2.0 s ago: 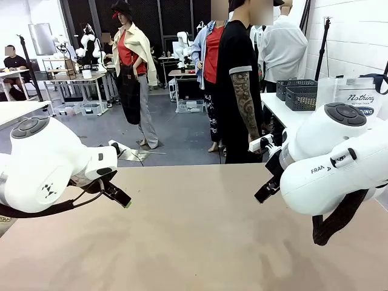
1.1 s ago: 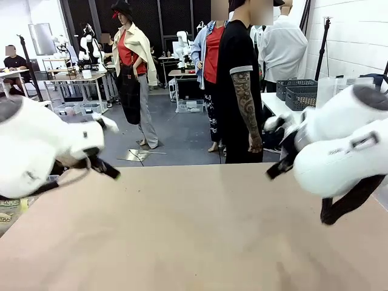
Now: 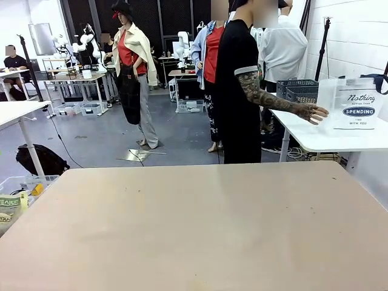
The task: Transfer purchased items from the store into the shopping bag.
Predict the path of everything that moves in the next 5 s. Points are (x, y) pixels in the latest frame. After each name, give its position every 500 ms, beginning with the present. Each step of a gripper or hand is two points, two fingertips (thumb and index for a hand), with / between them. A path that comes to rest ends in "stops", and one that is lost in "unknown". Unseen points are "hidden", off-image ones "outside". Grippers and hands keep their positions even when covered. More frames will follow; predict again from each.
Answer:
white shopping bag with blue handles: (350, 106) (323, 102) (296, 98) (258, 118) (213, 154) (196, 171) (196, 176) stops
hand on the left: (319, 106)/(329, 113) (289, 98)/(297, 104) (258, 90)/(265, 96) (229, 100)/(233, 106) (201, 122)/(200, 130) (189, 133)/(187, 141) (189, 137)/(187, 145) (179, 147)/(176, 155) (166, 158)/(164, 166) (172, 162)/(169, 170) (204, 157)/(201, 164)
hand on the right: (277, 10)/(273, 5) (273, 64)/(271, 63) (269, 117)/(269, 121) (260, 144)/(261, 149) (247, 153)/(249, 158) (243, 159)/(246, 164) (245, 163)/(249, 169) (241, 164)/(245, 170) (236, 164)/(239, 171) (232, 164)/(236, 171) outside
robot's left gripper: outside outside outside outside outside outside outside outside outside (4, 150)/outside (82, 112)/(58, 106)
robot's right gripper: outside outside outside outside outside outside outside outside outside outside outside/(364, 101)

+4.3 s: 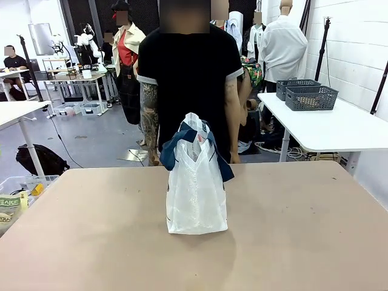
dark gray plastic basket: (311, 98) (311, 98) (311, 98) (311, 98) (311, 98) (311, 98) (311, 98) (311, 98) (302, 103) (282, 123) (288, 146)
hand on the left: (159, 164)/(156, 172) (191, 159)/(188, 166) (224, 154)/(221, 160) (256, 149)/(253, 154) (290, 117)/(290, 123) (318, 92)/(320, 99) (320, 94)/(325, 100) (317, 89)/(325, 96) (300, 90)/(307, 101) (265, 110)/(270, 118) (263, 128)/(267, 142)
hand on the right: (232, 164)/(236, 171) outside outside outside outside outside outside outside outside (288, 107)/(294, 109) (299, 127)/(307, 130)
robot's left gripper: outside (50, 123)/(23, 118) (112, 109)/(90, 105) (118, 108)/(96, 106) (166, 93)/(146, 93) (180, 100)/(161, 102) (186, 112)/(168, 113) (192, 116)/(173, 118) (195, 122)/(176, 124) (195, 122)/(181, 123) (188, 126)/(182, 126)
robot's right gripper: outside outside (345, 94)/(317, 104) (345, 93)/(318, 102) (264, 93)/(241, 100) (247, 98)/(225, 105) (228, 111)/(206, 118) (222, 122)/(199, 129) (218, 127)/(195, 133) (216, 130)/(195, 135) (209, 133)/(200, 135)

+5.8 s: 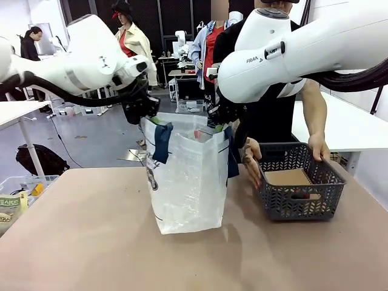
white shopping bag with blue handles: (188, 172) (184, 177) stops
small black and red item: (300, 197) (299, 206) (299, 206) (299, 206) (299, 206) (298, 204) (298, 202) (267, 185) (230, 164) (192, 143) hidden
hand on the left: (261, 158)/(261, 180) (253, 159)/(253, 180) (223, 133)/(219, 144) (232, 136)/(226, 146) (241, 138)/(232, 148) (262, 158)/(253, 168) (290, 189)/(282, 200) (267, 181)/(259, 191) (232, 163)/(223, 171) (197, 145)/(188, 152) (222, 152)/(216, 161)
hand on the right: (318, 160)/(327, 164) (313, 162)/(322, 165) (287, 144)/(298, 145) (286, 150)/(293, 153) (284, 155)/(288, 161) (281, 157)/(284, 163) (278, 155)/(281, 162) stops
robot's left gripper: (158, 124)/(158, 124) (148, 133)/(148, 133) stops
robot's right gripper: (218, 130)/(218, 130) (213, 133)/(212, 133) stops

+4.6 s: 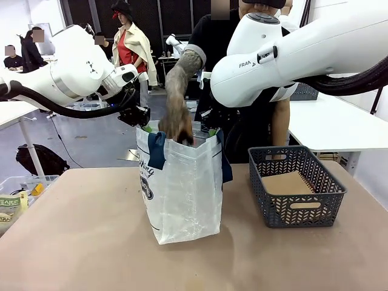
brown spiral notebook: (290, 190) (290, 190) (290, 190) (283, 173) (266, 132) (238, 148) (208, 177) (184, 201) hidden hidden hidden
yellow and black tape measure: hidden hidden hidden hidden (273, 192) (273, 192) (273, 192) (273, 192) (273, 192) (273, 192) (247, 156)
hand on the left: (190, 141)/(181, 148) (229, 155)/(224, 164) (268, 169)/(268, 180) (281, 160)/(284, 172) (255, 116)/(258, 127) (229, 121)/(230, 132) (204, 138)/(200, 150) (195, 155)/(188, 167) (252, 171)/(247, 180) (309, 187)/(306, 193) (270, 152)/(266, 160)

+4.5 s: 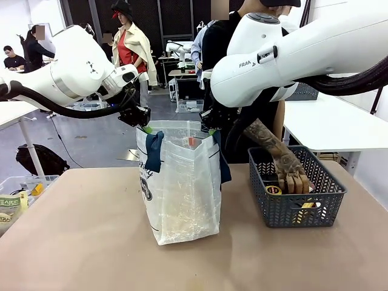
yellow and black tape measure: (273, 192) (247, 156) (221, 121) (206, 99) hidden hidden hidden hidden hidden hidden hidden
yellow and black screwdriver: (287, 181) (287, 181) (287, 181) (287, 181) (287, 181) (287, 181) (287, 181) (290, 184) (289, 168) (263, 103) (189, 85)
black and red hand tool: (294, 190) (294, 190) (294, 190) (294, 190) (294, 190) (294, 190) (294, 190) (294, 190) (292, 177) (266, 117) (193, 92)
yellow utility knife: (304, 210) (304, 210) (304, 210) (304, 210) (304, 210) (304, 210) (304, 210) (304, 210) (295, 218) stops
hand on the left: (309, 187)/(306, 193) (270, 152)/(266, 160) (230, 116)/(226, 127) (202, 108)/(198, 119) (193, 139)/(186, 151) (214, 157)/(210, 169) (283, 157)/(286, 166) (297, 190)/(296, 198) (294, 172)/(291, 182) (265, 107)/(261, 119) (192, 97)/(187, 107)

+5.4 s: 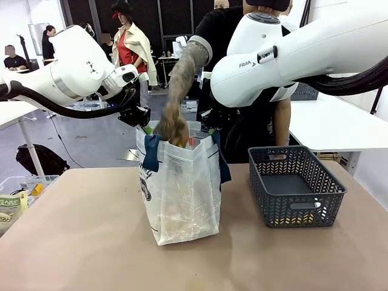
yellow utility knife: (294, 219) (294, 219) (294, 219) (294, 219) (298, 215) (305, 207) (310, 201) hidden hidden hidden hidden
hand on the left: (185, 145)/(176, 153) (199, 186)/(192, 199) (271, 133)/(271, 145) (282, 188)/(278, 202) (291, 193)/(286, 206) (306, 192)/(301, 206) (308, 181)/(302, 194) (253, 128)/(249, 139) (205, 121)/(198, 130) (183, 154)/(175, 164) (187, 150)/(181, 161)

